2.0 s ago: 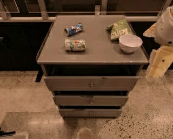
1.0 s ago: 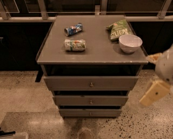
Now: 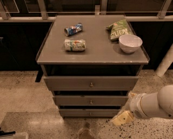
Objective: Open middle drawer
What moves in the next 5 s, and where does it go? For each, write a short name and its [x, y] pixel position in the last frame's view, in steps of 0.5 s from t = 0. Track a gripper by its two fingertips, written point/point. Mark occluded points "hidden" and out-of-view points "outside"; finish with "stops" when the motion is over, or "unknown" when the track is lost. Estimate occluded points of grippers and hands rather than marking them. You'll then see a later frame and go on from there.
robot gripper: [111, 123]/[129, 94] [111, 116]/[128, 92] [113, 109]/[122, 97] [115, 108]/[121, 100] [116, 108]/[120, 102] [116, 108]/[117, 105] [111, 110]/[113, 108] [112, 108]/[114, 105] [112, 106]/[114, 104] [111, 105]/[113, 103] [111, 104]/[113, 102]

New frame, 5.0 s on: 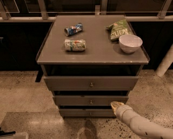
robot gripper: [111, 104]/[113, 102] [111, 104]/[113, 102] [111, 101]/[112, 100] [110, 98]/[112, 97] [109, 94]/[111, 93] [109, 94]/[111, 93] [109, 94]/[111, 93] [109, 94]/[111, 93] [109, 95]/[111, 94] [111, 95]/[112, 93] [115, 93]/[117, 92]

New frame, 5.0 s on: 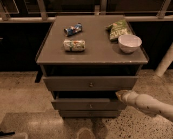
robot gripper: [115, 93]/[117, 92] [116, 93]/[117, 92] [115, 93]/[117, 92] [115, 94]/[117, 92] [115, 94]/[116, 93] [113, 95]/[115, 94] [113, 95]/[115, 94] [113, 95]/[114, 94] [112, 95]/[114, 94] [110, 96]/[111, 95] [109, 97]/[110, 95]

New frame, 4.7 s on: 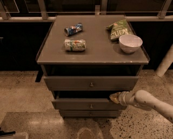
gray drawer with metal knob: [90, 101] [90, 101] [90, 102] [90, 102] [90, 103] [90, 104] [90, 106] [90, 107] stops
robot gripper: [109, 97]/[111, 95] [109, 97]/[110, 95] [109, 97]/[110, 95] [108, 97]/[110, 95] [108, 98]/[109, 97] [108, 101]/[109, 99] [106, 104]/[107, 102] [105, 108]/[106, 106] [104, 111]/[105, 110] [103, 115]/[105, 112] [102, 116]/[106, 110]

